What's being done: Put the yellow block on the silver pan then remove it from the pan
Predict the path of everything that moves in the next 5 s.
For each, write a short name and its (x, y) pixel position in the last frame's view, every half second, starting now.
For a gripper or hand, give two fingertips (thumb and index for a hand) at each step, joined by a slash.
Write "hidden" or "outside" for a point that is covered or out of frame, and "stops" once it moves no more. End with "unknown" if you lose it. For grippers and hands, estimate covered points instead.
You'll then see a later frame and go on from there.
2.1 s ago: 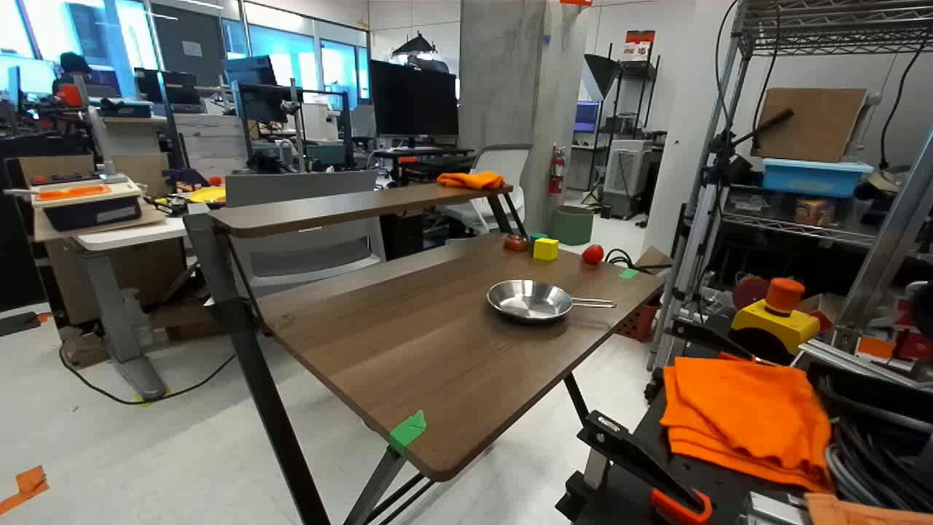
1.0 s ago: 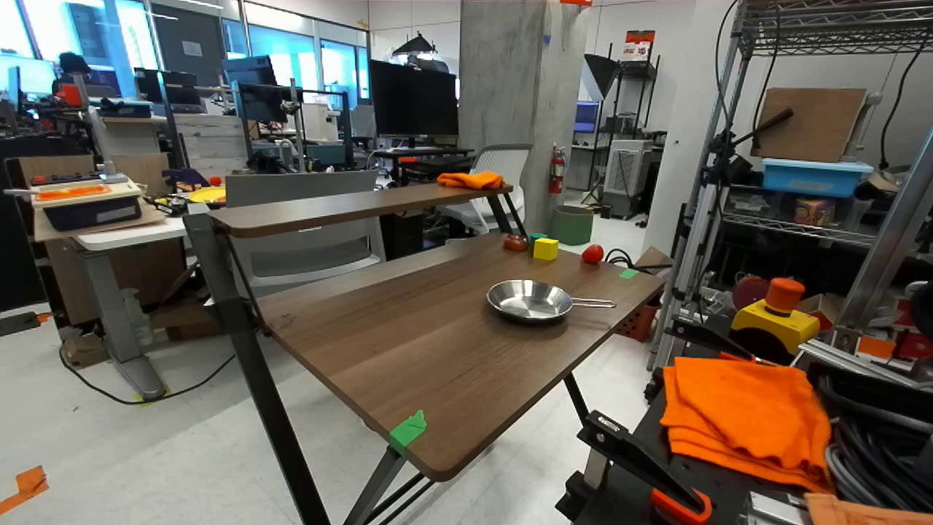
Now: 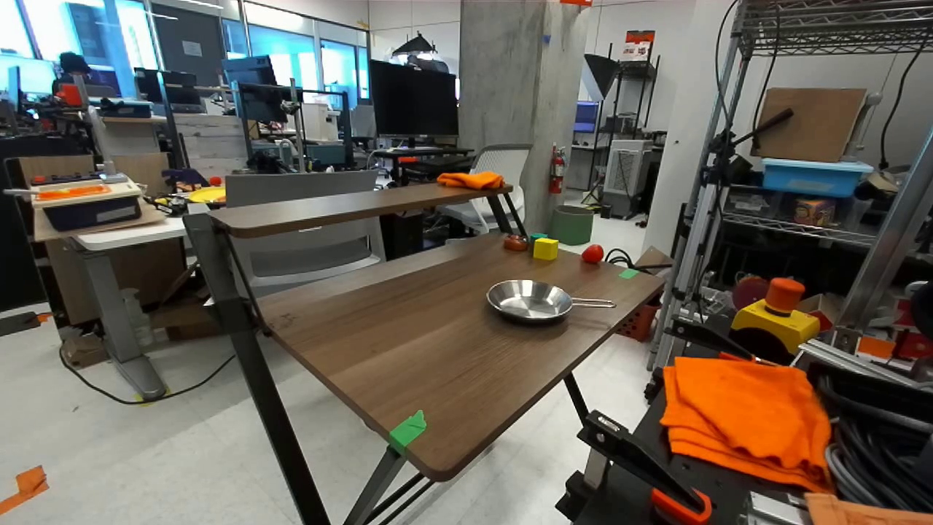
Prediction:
gripper: outside outside outside outside (636, 61)/(598, 44) (661, 112)/(624, 106) (655, 107)/(620, 91) (644, 79)/(615, 49) (626, 58)/(588, 41) (615, 65)/(580, 46) (631, 98)/(601, 87)

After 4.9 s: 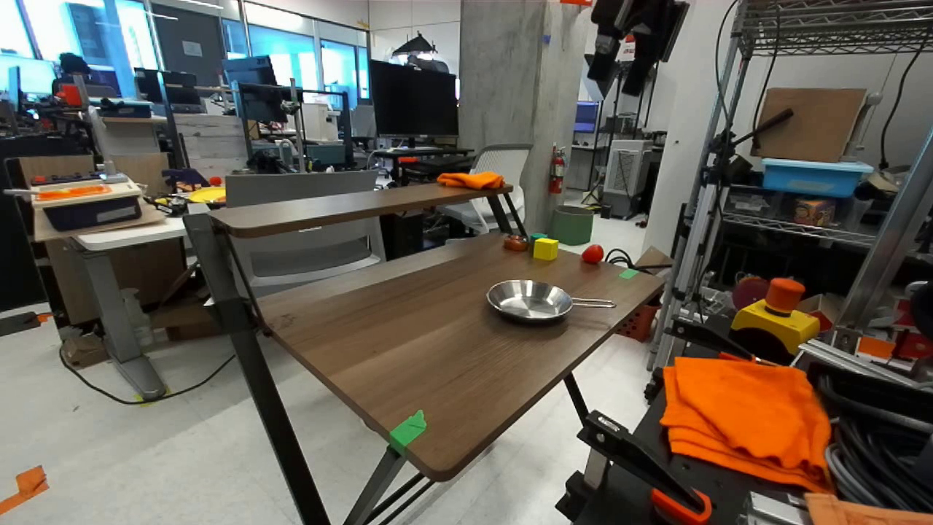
yellow block: (545, 249) (545, 249) (545, 249) (545, 249) (545, 249) (545, 249) (545, 249) (545, 249) (544, 250) (536, 260) (538, 279)
silver pan: (535, 302) (535, 302) (535, 302) (535, 302) (535, 302) (526, 306) (517, 310) (508, 314) stops
human hand: outside outside outside outside (816, 280)/(803, 290) (723, 290)/(710, 301) (630, 301)/(617, 312) (543, 306)/(531, 316) (549, 245)/(533, 241) (546, 255)/(534, 252) (574, 267)/(559, 261)

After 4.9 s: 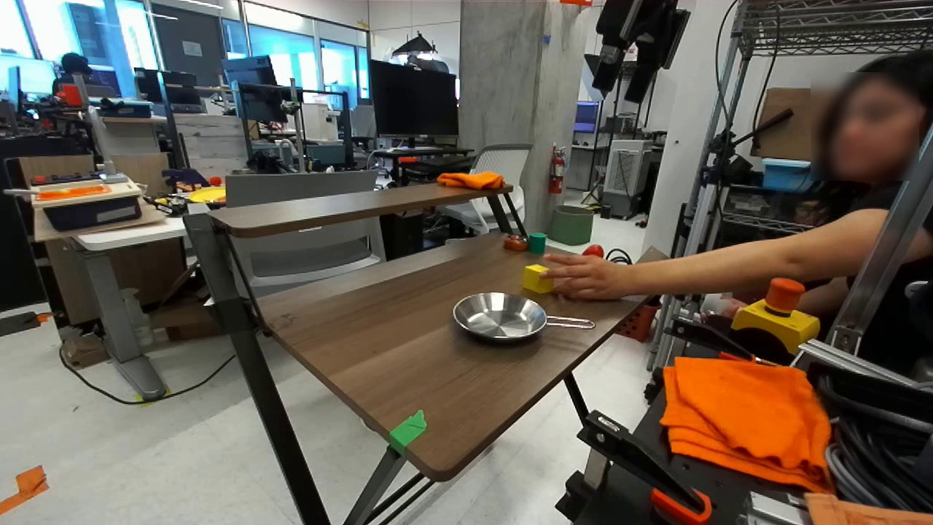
human hand: (558, 267)/(544, 258) (665, 265)/(653, 279) outside outside outside outside outside outside outside outside outside
gripper: (632, 101)/(604, 91) (632, 101)/(604, 91) (632, 101)/(603, 91) (657, 116)/(628, 106) (658, 116)/(628, 106) (658, 116)/(628, 106) (662, 122)/(626, 117) (677, 122)/(625, 123) (658, 143)/(610, 146) (640, 180)/(595, 184) (630, 175)/(588, 186)

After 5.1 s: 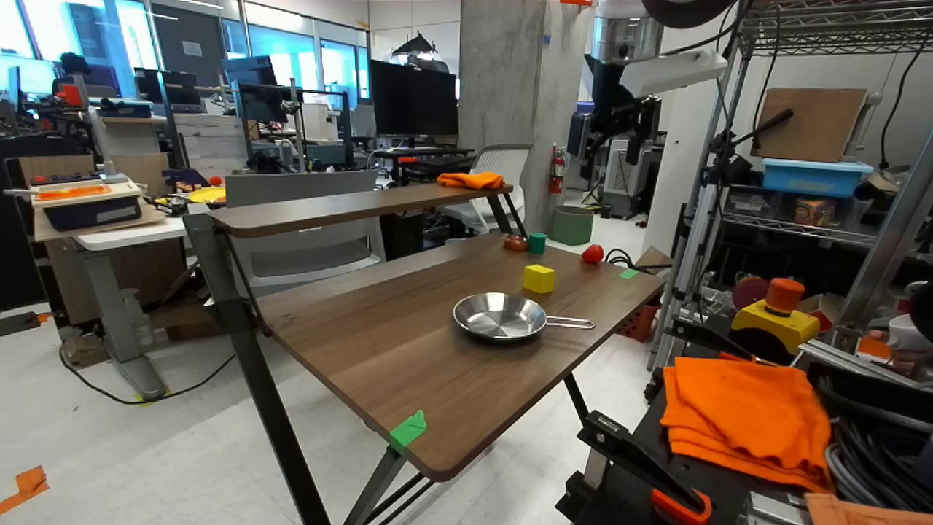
gripper: (630, 163)/(588, 178) (624, 152)/(581, 170) (603, 179)/(562, 188) (602, 194)/(564, 202) (623, 181)/(586, 196) (627, 200)/(591, 220) (606, 205)/(566, 220) (598, 210)/(555, 220) (600, 243)/(557, 256) (570, 243)/(534, 257) (571, 258)/(538, 270)

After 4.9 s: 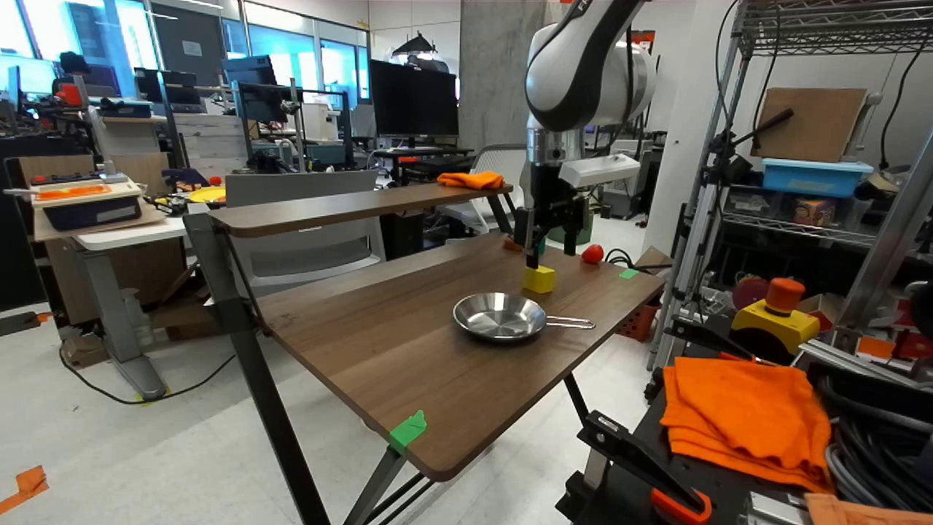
gripper: (569, 255)/(535, 268) (582, 265)/(550, 278) (565, 252)/(536, 265) (555, 253)/(526, 265) (577, 267)/(548, 280) (584, 266)/(555, 278) (585, 271)/(557, 281) (573, 255)/(543, 267) (565, 241)/(534, 251) (540, 252)/(507, 252) (548, 267)/(516, 269)

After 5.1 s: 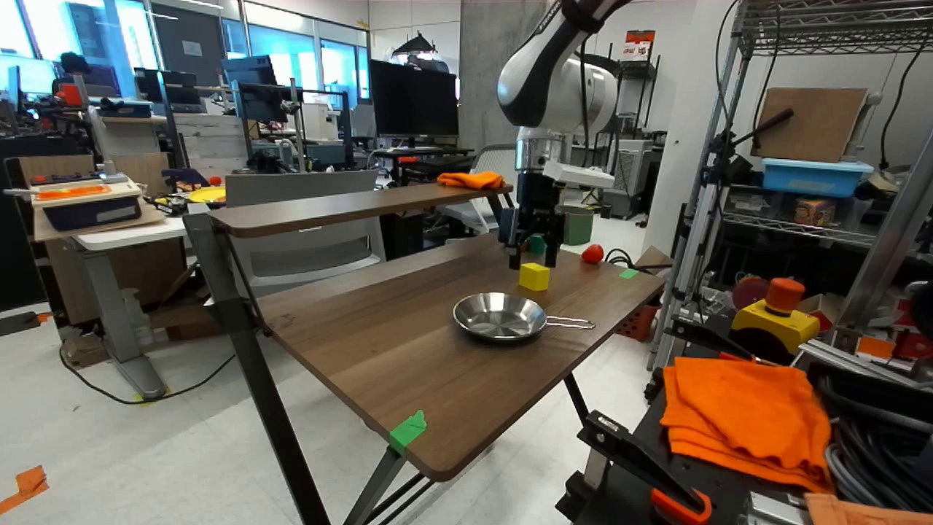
yellow block: (534, 276) (536, 276) (538, 276) (538, 272) (534, 253) (540, 248) (544, 248) (555, 259) (548, 288) (545, 295) (542, 284)
gripper: (550, 268)/(518, 270) (557, 268)/(530, 274) (551, 273)/(540, 276) (550, 272)/(539, 275) (545, 248)/(534, 252) (554, 242)/(544, 248) (557, 241)/(547, 248) (568, 255)/(558, 261) (557, 286)/(549, 291) (563, 294)/(555, 301) (548, 273)/(540, 280)

